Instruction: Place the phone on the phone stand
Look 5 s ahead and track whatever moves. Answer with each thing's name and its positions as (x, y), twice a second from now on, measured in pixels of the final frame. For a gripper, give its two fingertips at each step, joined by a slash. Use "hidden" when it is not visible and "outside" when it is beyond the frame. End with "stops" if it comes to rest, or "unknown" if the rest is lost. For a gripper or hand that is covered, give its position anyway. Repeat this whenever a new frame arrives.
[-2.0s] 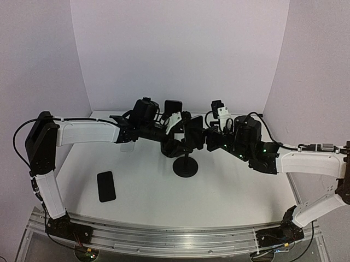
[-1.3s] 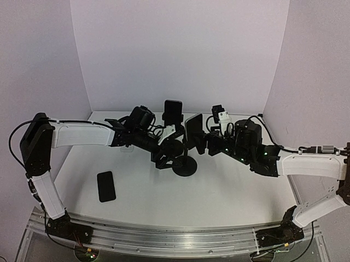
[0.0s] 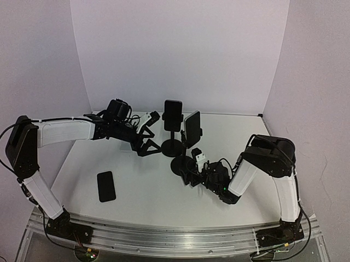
black smartphone: (192, 129) (191, 128) (189, 127) (183, 125) (189, 123) (215, 119) (227, 116) (226, 116) (227, 117) stops
black round-base phone stand: (185, 151) (183, 150) (181, 150) (178, 149) (182, 147) (210, 145) (224, 143) stops
robot's left gripper: (154, 137)/(161, 151) (149, 134)/(157, 147) (148, 134)/(156, 147) (146, 136)/(154, 149) (146, 137)/(154, 150) (145, 137)/(153, 150) (145, 136)/(153, 150) (143, 132)/(152, 146) (142, 131)/(150, 145) (142, 130)/(150, 145) (136, 128)/(143, 142)
robot's right gripper: (179, 169)/(194, 162) (174, 162)/(188, 157) (174, 159)/(184, 156) (173, 158)/(177, 156) (176, 157)/(178, 156) (207, 152)/(209, 152) (223, 145)/(225, 146) (220, 144)/(226, 145) (219, 146)/(228, 147) (216, 148)/(228, 149) (210, 158)/(225, 157)

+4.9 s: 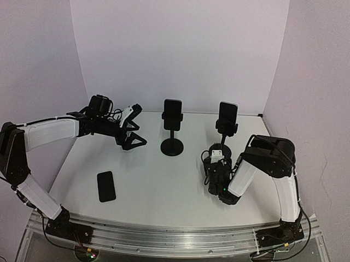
black smartphone: (106, 187) (106, 187) (106, 187) (106, 187) (106, 187) (106, 186) (107, 182) (111, 146) (121, 113) (124, 113) (125, 116)
robot's left gripper: (138, 129)/(145, 143) (114, 144)/(125, 156) (91, 146)/(111, 150) (92, 176)/(113, 171) (95, 187)/(117, 183) (98, 187)/(113, 184) (99, 183)/(113, 181) (102, 150)/(117, 148) (115, 111)/(129, 112) (116, 109)/(130, 110) (116, 115)/(130, 116)
robot's right gripper: (210, 155)/(226, 155) (198, 155)/(220, 153) (170, 151)/(193, 149) (179, 163)/(202, 161) (187, 171)/(210, 169) (192, 171)/(215, 169) (197, 168)/(220, 167) (201, 166)/(224, 166) (210, 162)/(233, 163) (218, 156)/(242, 158) (225, 155)/(249, 158)

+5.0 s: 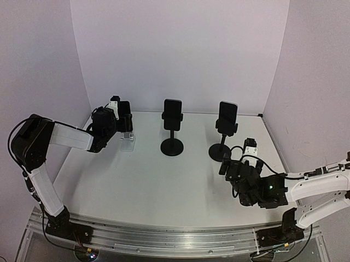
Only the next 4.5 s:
black smartphone: (125, 116) (125, 121) (125, 125) stops
robot's left gripper: (116, 115)/(130, 116) (117, 120)/(130, 121) (116, 123)/(130, 124) (117, 122)/(130, 122) (118, 123)/(131, 124) (118, 123)/(131, 124) (117, 122)/(132, 124) (116, 122)/(134, 125) (107, 121)/(126, 125) (85, 131)/(103, 131)
robot's right gripper: (225, 155)/(249, 158) (235, 152)/(258, 158) (240, 152)/(262, 159) (243, 152)/(265, 159) (244, 151)/(266, 159) (245, 150)/(267, 158) (246, 150)/(267, 158) (246, 150)/(267, 158) (243, 151)/(266, 158) (252, 140)/(271, 146)

